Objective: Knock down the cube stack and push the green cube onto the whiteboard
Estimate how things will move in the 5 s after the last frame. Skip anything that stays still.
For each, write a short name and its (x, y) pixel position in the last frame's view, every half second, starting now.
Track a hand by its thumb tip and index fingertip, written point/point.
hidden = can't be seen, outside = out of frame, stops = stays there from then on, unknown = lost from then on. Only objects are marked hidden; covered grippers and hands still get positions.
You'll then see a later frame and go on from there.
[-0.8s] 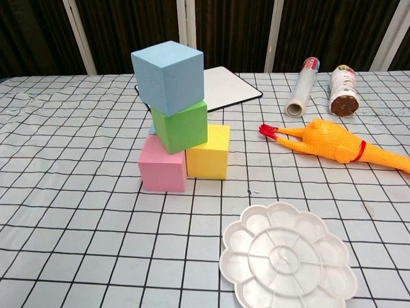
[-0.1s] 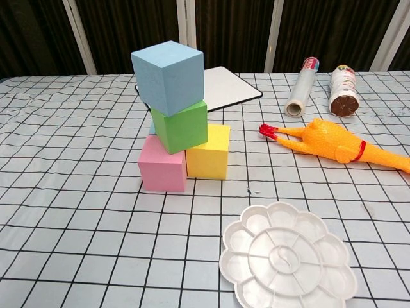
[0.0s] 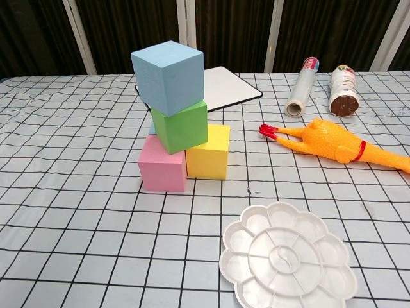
pink cube: (163, 163) (163, 163) (163, 163) (163, 163) (175, 163) (189, 162) (197, 160) (196, 166) (131, 128) (74, 133) (69, 151)
green cube: (179, 123) (179, 123) (179, 123) (179, 123) (198, 123) (223, 121) (237, 119) (239, 121) (217, 153) (212, 164) (212, 165)
light blue cube: (168, 77) (168, 77) (168, 77) (168, 77) (191, 77) (222, 74) (238, 73) (242, 74) (166, 161) (90, 213) (93, 213)
light blue cube: (170, 135) (170, 135) (170, 135) (170, 135) (188, 134) (212, 131) (230, 129) stops
yellow cube: (208, 151) (208, 151) (208, 151) (208, 151) (224, 152) (243, 153) (257, 153) (261, 153) stops
five-fingered robot hand: outside outside (54, 185)/(97, 120) (88, 194)/(132, 133) (129, 198)/(172, 138) (154, 192)/(193, 131) (172, 189)/(208, 129) (186, 186)/(213, 140) (124, 148)/(152, 105) (67, 153)/(99, 109) (72, 155)/(109, 99)

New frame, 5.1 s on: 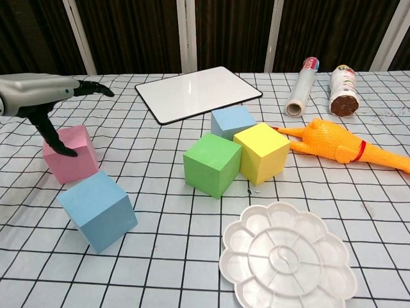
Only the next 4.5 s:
green cube: (212, 165) (212, 165) (212, 165) (212, 165) (212, 165) (209, 160) (188, 135) (168, 112) (177, 100) (190, 98)
light blue cube: (233, 130) (233, 130) (233, 130) (234, 130) (237, 129) (244, 130) (247, 132) stops
yellow cube: (261, 153) (261, 153) (261, 153) (261, 153) (261, 153) (263, 153) (271, 156) stops
five-fingered robot hand: (76, 155)/(113, 96) (97, 112)/(120, 44) (170, 137)/(196, 78) (193, 150)/(224, 91) (192, 171)/(227, 110) (197, 180)/(233, 120) (190, 155)/(220, 101) (174, 131)/(200, 80) (175, 116)/(201, 59) (128, 95)/(151, 22)

